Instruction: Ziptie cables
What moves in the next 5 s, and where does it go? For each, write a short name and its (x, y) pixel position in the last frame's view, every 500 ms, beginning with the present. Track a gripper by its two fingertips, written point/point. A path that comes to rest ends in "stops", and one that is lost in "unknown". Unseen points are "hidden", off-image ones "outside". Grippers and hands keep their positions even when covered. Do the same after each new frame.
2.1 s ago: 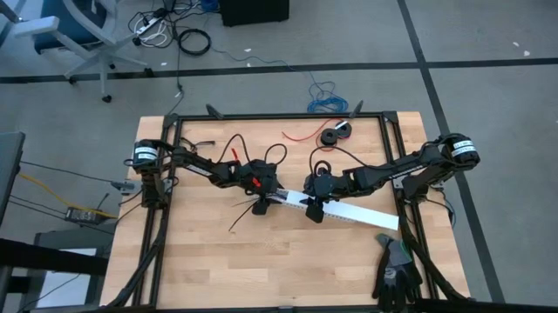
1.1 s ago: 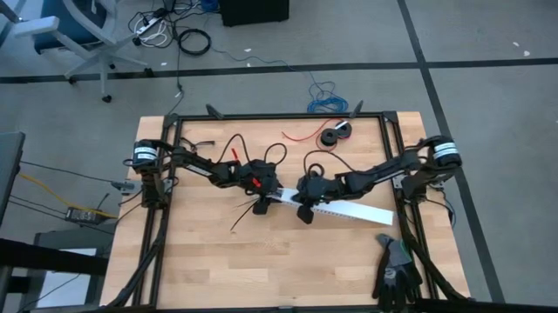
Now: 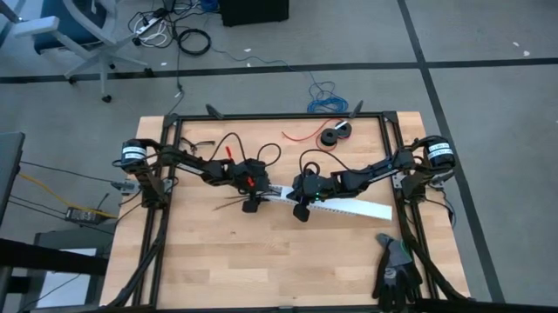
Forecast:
robot's right gripper: (290, 198)/(290, 198) (290, 198)/(290, 198) (290, 198)/(290, 198) (305, 195)/(305, 195) (296, 200)/(296, 200) (291, 196)/(291, 196) (291, 196)/(291, 196) (291, 196)/(291, 196) (291, 196)/(291, 196) (312, 199)/(312, 199) (295, 197)/(295, 197)

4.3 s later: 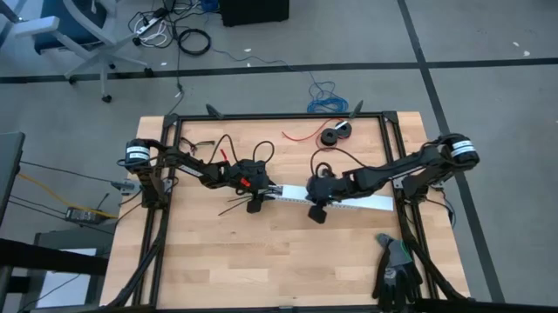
white slotted cable duct: (337, 198) (332, 197) (327, 196) (323, 195) (323, 195) (323, 195) (323, 195) (323, 195) (322, 195) (319, 195) (316, 196)
black zip tie: (250, 198) (247, 199) (244, 199) (241, 199) (241, 200) (241, 200) (241, 199) (242, 199) (241, 198) stops
robot's left gripper: (276, 186)/(275, 199) (276, 187)/(275, 199) (276, 186)/(275, 199) (273, 185)/(272, 198) (273, 187)/(272, 203) (266, 187)/(264, 202) stops
robot's right gripper: (305, 198)/(305, 198) (295, 197)/(295, 197) (295, 197)/(295, 197) (295, 197)/(295, 197) (295, 197)/(295, 197) (295, 197)/(295, 197) (295, 197)/(295, 197) (295, 197)/(295, 197) (293, 196)/(293, 196) (316, 194)/(316, 194) (298, 197)/(298, 197)

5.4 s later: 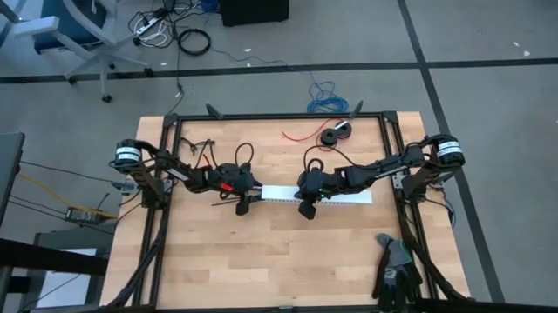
robot's right gripper: (298, 197)/(298, 197) (297, 196)/(297, 196) (297, 196)/(297, 196) (297, 197)/(297, 197) (297, 197)/(297, 197) (296, 197)/(296, 197) (296, 196)/(296, 196) (317, 193)/(317, 193) (297, 195)/(297, 195) stops

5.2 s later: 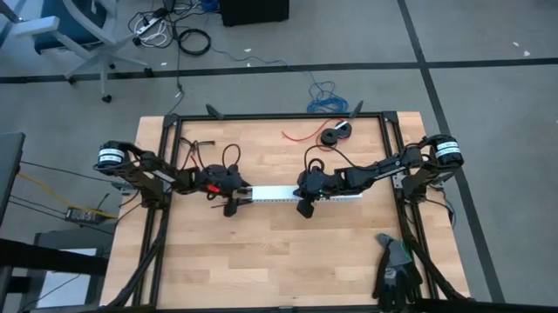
robot's left gripper: (253, 187)/(253, 202) (252, 187)/(252, 201) (252, 188)/(252, 200) (252, 188)/(252, 200) (251, 188)/(251, 200) (251, 188)/(252, 200) (251, 188)/(252, 200) (251, 188)/(252, 200) (250, 185)/(252, 198) (250, 186)/(250, 201) (237, 170)/(241, 185)
robot's right gripper: (297, 195)/(297, 195) (296, 194)/(296, 194) (297, 195)/(297, 195) (317, 194)/(317, 194) (300, 196)/(300, 196) (293, 194)/(293, 194) (295, 194)/(295, 194) (292, 193)/(292, 193) (292, 194)/(292, 194) (293, 191)/(293, 191) (304, 187)/(304, 187)

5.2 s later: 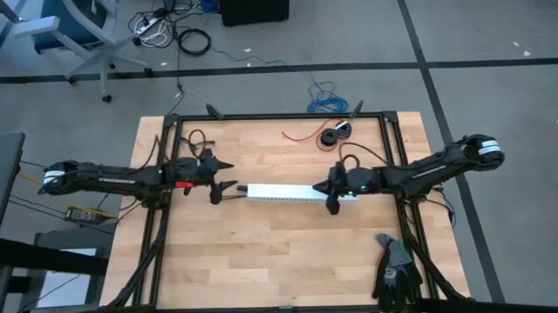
robot's left gripper: (235, 167)/(239, 182) (226, 163)/(230, 179) (220, 163)/(223, 178) (216, 159)/(220, 174) stops
robot's right gripper: (312, 187)/(312, 187) (329, 179)/(329, 179) (337, 176)/(337, 176) (345, 173)/(345, 173) stops

